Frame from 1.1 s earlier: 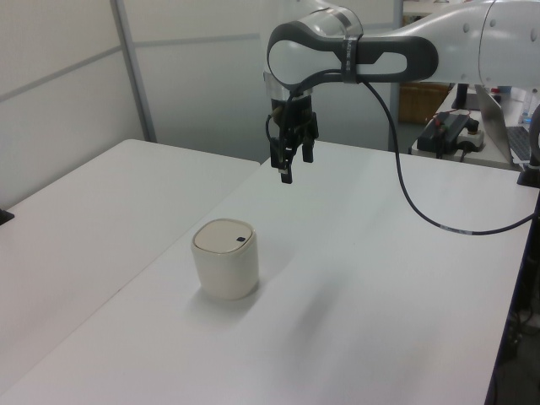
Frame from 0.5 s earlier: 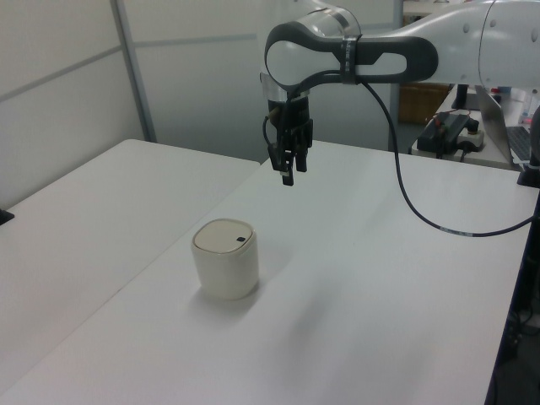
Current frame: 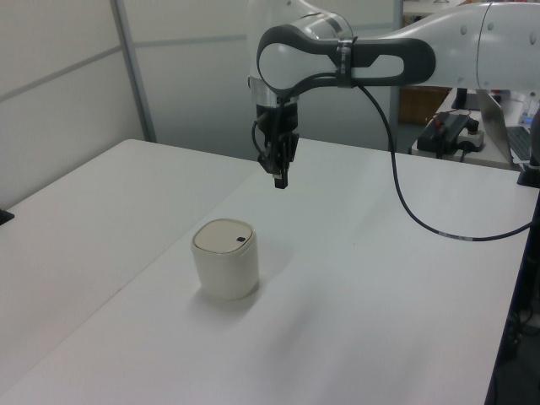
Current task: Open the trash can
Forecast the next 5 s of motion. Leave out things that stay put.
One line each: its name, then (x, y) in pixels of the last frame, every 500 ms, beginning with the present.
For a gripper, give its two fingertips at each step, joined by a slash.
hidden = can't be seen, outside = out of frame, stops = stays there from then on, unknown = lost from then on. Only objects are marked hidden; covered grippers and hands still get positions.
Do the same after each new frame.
cream trash can lid: (223, 235) (223, 235) (223, 235) (222, 235) (221, 235) (207, 218) (201, 212) stops
gripper: (283, 186)/(281, 188) (257, 199)/(257, 199) (239, 223)/(238, 223) (236, 236)/(235, 236) (232, 239)/(232, 240) (246, 210)/(245, 211) (280, 185)/(267, 197) (287, 168)/(266, 187) (287, 170)/(267, 189) (286, 172)/(266, 192) (286, 173)/(267, 193)

